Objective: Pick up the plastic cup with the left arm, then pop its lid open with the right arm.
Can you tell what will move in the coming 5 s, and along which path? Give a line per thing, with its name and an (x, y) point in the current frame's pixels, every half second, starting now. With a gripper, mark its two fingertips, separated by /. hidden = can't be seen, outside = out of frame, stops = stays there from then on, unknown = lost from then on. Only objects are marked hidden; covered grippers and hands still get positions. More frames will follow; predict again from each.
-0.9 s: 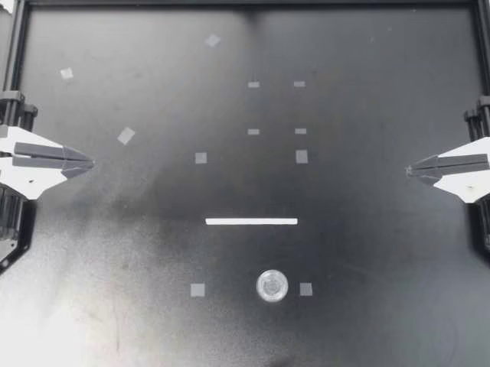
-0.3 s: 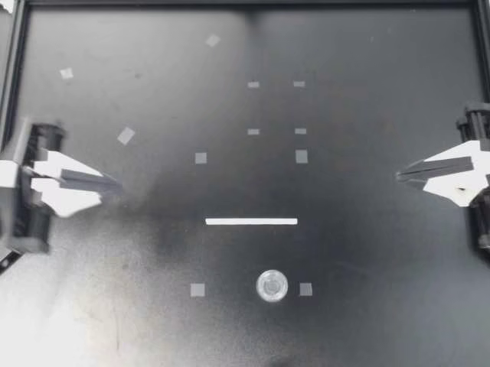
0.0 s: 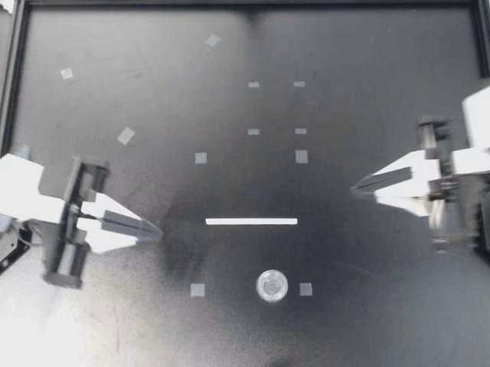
clear plastic cup: (272, 285) (272, 285) (272, 285) (272, 285) (272, 285) (271, 285) (269, 287) (269, 286) (264, 283) (246, 266) (232, 246)
clear plastic lid: (272, 286) (272, 286) (272, 286) (272, 286) (272, 286) (273, 285) (279, 287) (278, 285) (273, 282) (253, 266) (236, 246)
robot's left gripper: (152, 232)/(152, 232) (215, 268)/(213, 280) (229, 269)/(227, 292) (241, 267)/(239, 300) (254, 267)/(252, 300) (259, 268)/(257, 301) (261, 269)/(260, 301) (263, 269)/(262, 297) (267, 277)/(267, 292) (247, 259)/(244, 277) (217, 233)/(216, 253)
robot's right gripper: (361, 185)/(361, 185) (321, 261)/(321, 261) (286, 277)/(286, 277) (284, 278)/(284, 278) (283, 279)/(283, 279) (284, 279)/(284, 279) (283, 281)/(283, 281) (283, 282)/(283, 282) (283, 282)/(283, 282) (316, 268)/(316, 267) (299, 261)/(294, 242)

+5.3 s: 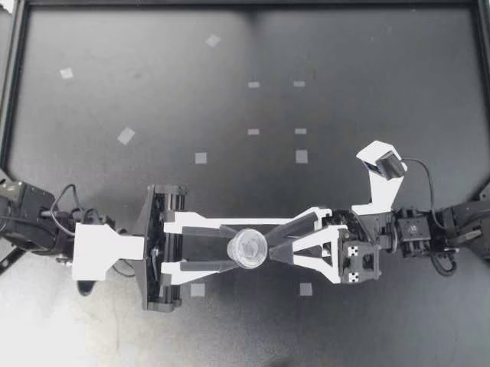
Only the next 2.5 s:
clear plastic cup: (247, 248) (250, 248) (254, 248) (256, 251) stops
clear plastic lid: (250, 248) (266, 228) (278, 212) stops
robot's left gripper: (233, 237)/(233, 257) (245, 240)/(245, 259) (245, 237)/(245, 256) (248, 243)/(247, 262) stops
robot's right gripper: (281, 252)/(271, 232) (316, 262)/(284, 237) (329, 251)/(313, 196) stops

